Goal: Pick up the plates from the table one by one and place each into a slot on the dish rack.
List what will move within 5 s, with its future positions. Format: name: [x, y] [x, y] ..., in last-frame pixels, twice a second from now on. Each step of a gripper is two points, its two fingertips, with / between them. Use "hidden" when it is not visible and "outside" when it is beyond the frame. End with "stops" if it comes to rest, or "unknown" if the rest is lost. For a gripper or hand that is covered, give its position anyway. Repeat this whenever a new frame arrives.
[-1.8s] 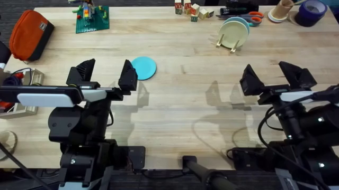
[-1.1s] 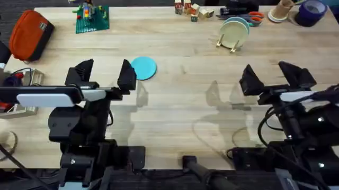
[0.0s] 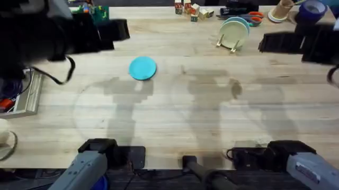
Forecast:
robot's left gripper: [84, 33]/[118, 29] [92, 32]/[125, 26] [93, 29]/[126, 24] [112, 27]/[112, 27] [120, 27]/[120, 27] [119, 26]/[119, 26] [125, 32]/[125, 32] [125, 38]/[125, 38] [129, 50]/[129, 50] [133, 61]/[133, 61] [131, 66]/[131, 66]
robot's right gripper: [264, 47]/[296, 51] [262, 41]/[294, 46] [262, 36]/[294, 40] [262, 36]/[294, 40] [262, 36]/[294, 40] [262, 36]/[294, 40] [262, 36]/[294, 40] [262, 36]/[294, 40] [262, 36]/[294, 40] [262, 36]/[294, 40] [262, 31]/[294, 38]

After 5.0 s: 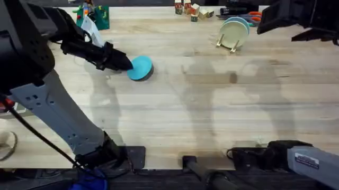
robot's right gripper: [262, 31]/[294, 38] [262, 31]/[294, 38] [262, 30]/[293, 37] [234, 26]/[259, 32] [208, 29]/[232, 38] [160, 53]/[183, 58] [147, 54]/[169, 61] [138, 61]/[159, 68] [136, 62]/[157, 69] [139, 60]/[153, 66] [145, 62]/[149, 64]

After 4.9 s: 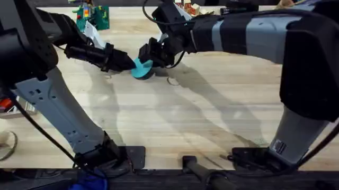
teal plate: [142, 65] [141, 64] [140, 64] [139, 63] [146, 38] [177, 19] [208, 1] hidden hidden hidden [320, 2]
robot's left gripper: [134, 65]/[134, 65] [134, 65]/[134, 65] [131, 64]/[131, 64] [119, 47]/[119, 47] [82, 38]/[82, 38] [55, 42]/[70, 37] [45, 46]/[79, 34] [48, 55]/[82, 43] [53, 77]/[88, 64] stops
robot's right gripper: [144, 62]/[149, 64] [147, 62]/[148, 63] [145, 61]/[145, 61] [145, 59]/[145, 59] [152, 33]/[152, 33] outside outside outside outside outside outside

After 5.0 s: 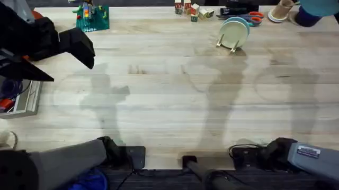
teal plate: [320, 2] hidden hidden hidden hidden [260, 0] [254, 3] [248, 5] [246, 8] [244, 11] [240, 16]
robot's right gripper: outside outside outside outside outside outside outside outside [253, 3]/[253, 3] [251, 7]/[251, 7] [244, 16]/[244, 16]

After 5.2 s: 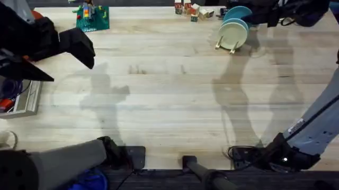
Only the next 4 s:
robot's right gripper: [244, 17]/[244, 17] [243, 18]/[244, 16] [242, 18]/[244, 16] [249, 5]/[252, 2] outside outside outside outside outside

